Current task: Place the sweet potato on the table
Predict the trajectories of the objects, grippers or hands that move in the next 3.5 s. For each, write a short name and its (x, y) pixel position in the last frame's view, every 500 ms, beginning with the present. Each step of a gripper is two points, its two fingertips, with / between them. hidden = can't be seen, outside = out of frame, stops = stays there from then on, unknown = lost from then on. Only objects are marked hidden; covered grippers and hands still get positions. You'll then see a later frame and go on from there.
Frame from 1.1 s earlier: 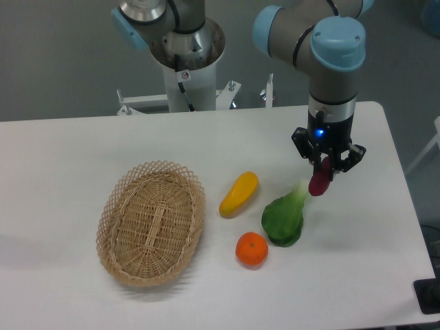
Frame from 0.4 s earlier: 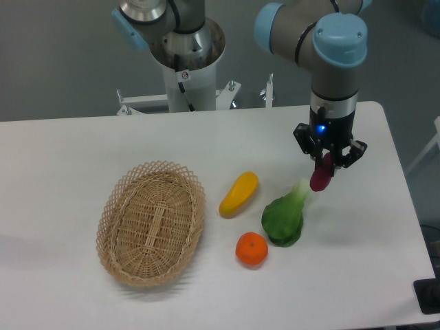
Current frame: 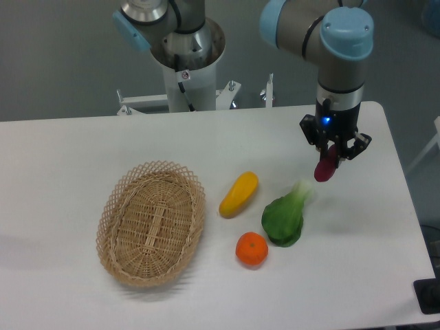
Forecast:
purple sweet potato: (327, 164) (344, 148) (337, 158) (329, 164) stops
gripper: (336, 164)/(326, 160) (355, 148)/(346, 143) (346, 162)/(338, 157) (335, 165)/(326, 160) (346, 168)/(318, 152) (358, 168)/(325, 152) (386, 166)/(347, 152) (414, 130)/(374, 111)

